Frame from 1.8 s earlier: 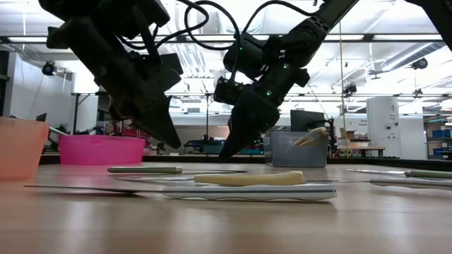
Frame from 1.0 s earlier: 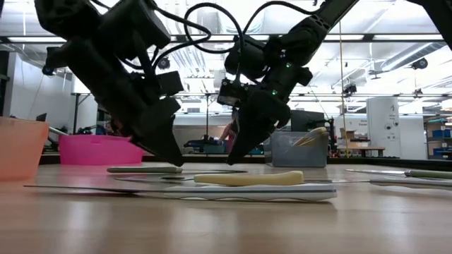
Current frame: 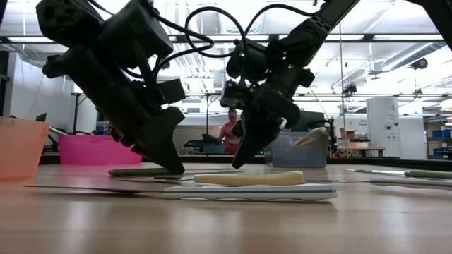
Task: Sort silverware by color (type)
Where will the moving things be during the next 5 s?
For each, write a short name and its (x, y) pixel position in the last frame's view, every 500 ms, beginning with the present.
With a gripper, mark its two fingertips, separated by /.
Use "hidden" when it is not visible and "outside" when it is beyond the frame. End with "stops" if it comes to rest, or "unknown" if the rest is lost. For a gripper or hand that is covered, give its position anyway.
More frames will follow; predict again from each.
robot's left gripper: (171, 180)/(172, 181) (173, 168)/(173, 168) (169, 155)/(169, 155) (170, 156)/(170, 156) (175, 139)/(175, 139) (155, 142)/(155, 142) (159, 143)/(159, 143) (168, 138)/(167, 138) (177, 132)/(175, 131) (161, 153)/(160, 153) (162, 163)/(161, 163)
robot's right gripper: (236, 164)/(236, 164) (240, 134)/(240, 135) (307, 117)/(307, 117) (350, 117)/(350, 117) (349, 126)/(349, 126) (362, 144)/(361, 144) (349, 152)/(349, 153) (345, 154)/(345, 154) (337, 152)/(337, 153) (302, 142)/(302, 142) (282, 131)/(281, 132)

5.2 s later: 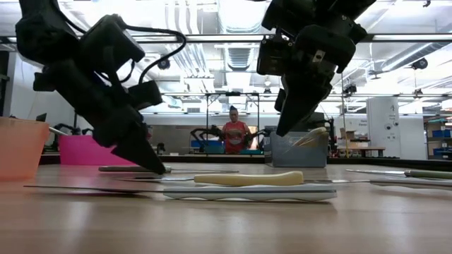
robot's left gripper: (162, 168)/(162, 171) (162, 171)/(163, 173) (164, 168)/(165, 168) (167, 156)/(167, 156) (170, 153)/(170, 153) (169, 155)/(170, 154) (168, 157)/(170, 157) (164, 160)/(166, 160) (167, 156)/(169, 157) (167, 169)/(168, 172) (165, 177)/(165, 179)
robot's right gripper: (281, 131)/(281, 132) (268, 123)/(268, 123) (262, 122)/(262, 123) (293, 140)/(293, 141) (331, 152)/(331, 152) (288, 135)/(287, 135) (284, 136)/(283, 136) (280, 135)/(280, 135) (275, 132)/(275, 132) stops

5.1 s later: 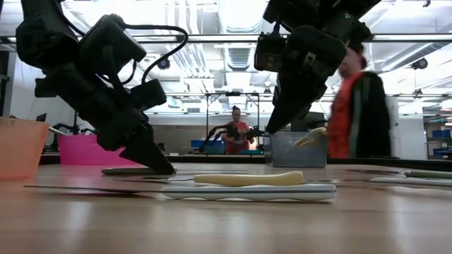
robot's left gripper: (165, 179)/(165, 179) (172, 162)/(172, 162) (173, 152)/(173, 152) (158, 146)/(158, 146) (171, 144)/(171, 145) (167, 166)/(165, 169) (164, 169)/(163, 171) (165, 169)/(165, 169) (165, 180)/(166, 180) (171, 169)/(171, 169) (177, 147)/(178, 147)
robot's right gripper: (271, 129)/(271, 130) (267, 129)/(267, 130) (256, 124)/(256, 124) (284, 132)/(284, 133) (287, 142)/(287, 142) (227, 152)/(227, 152) (219, 169)/(219, 169) (220, 160)/(220, 160) (223, 134)/(223, 135) (249, 101)/(249, 101) (264, 82)/(264, 82)

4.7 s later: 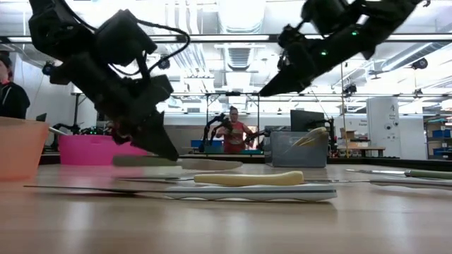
green-handled knife: (176, 163) (173, 169) (173, 169) (173, 169) (169, 169) (165, 169) stops
robot's left gripper: (175, 157)/(175, 157) (183, 140)/(183, 140) (181, 152)/(183, 151) (175, 169)/(180, 172) (173, 180)/(173, 180) (176, 159)/(176, 159) (173, 145)/(173, 145) (160, 130)/(160, 130) (141, 143)/(141, 143) (128, 155)/(128, 155) (127, 157)/(127, 157)
robot's right gripper: (259, 93)/(259, 93) (264, 82)/(264, 82) (264, 82)/(264, 82) (264, 82)/(264, 82) (264, 82)/(264, 82) (265, 84)/(266, 85) (266, 85)/(266, 85) (265, 83)/(265, 83) (246, 91)/(246, 91) (228, 124)/(228, 124) (220, 162)/(220, 162)

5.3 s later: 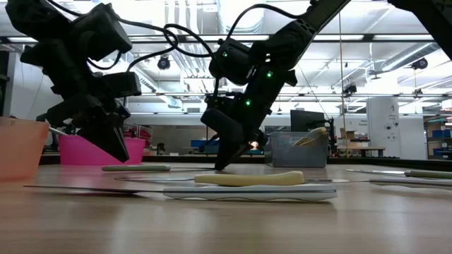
robot's left gripper: (126, 159)/(126, 159) (136, 160)/(136, 160) (164, 124)/(164, 124) (140, 124)/(140, 124) (156, 147)/(164, 147) (164, 151)/(175, 156) (164, 161)/(174, 166) (164, 168)/(173, 173) (162, 175)/(163, 175) (169, 155)/(170, 155) (175, 133)/(175, 133)
robot's right gripper: (219, 168)/(219, 168) (213, 153)/(214, 153) (242, 121)/(243, 121) (268, 89)/(268, 89) (276, 89)/(276, 89) (277, 89)/(277, 89) (277, 89)/(277, 89) (277, 89)/(277, 89) (277, 89)/(277, 89) (277, 89)/(277, 89) (273, 84)/(273, 85)

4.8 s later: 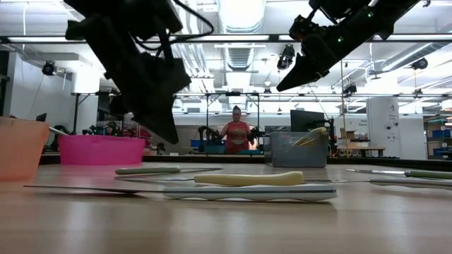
robot's left gripper: (174, 140)/(174, 140) (172, 133)/(172, 133) (162, 143)/(162, 143) (153, 149)/(153, 149) (165, 147)/(166, 145) (165, 170)/(169, 171) (164, 177)/(165, 177) (165, 166)/(165, 166) (156, 147)/(156, 147) (138, 158)/(138, 158) (136, 178)/(136, 178)
robot's right gripper: (277, 89)/(277, 89) (265, 78)/(265, 78) (249, 112)/(249, 112) (221, 138)/(221, 138) (217, 164)/(217, 164) (217, 168)/(217, 168) (217, 169)/(217, 168) (224, 168)/(224, 168) (240, 140)/(240, 140) (238, 151)/(238, 151) (232, 172)/(232, 172)

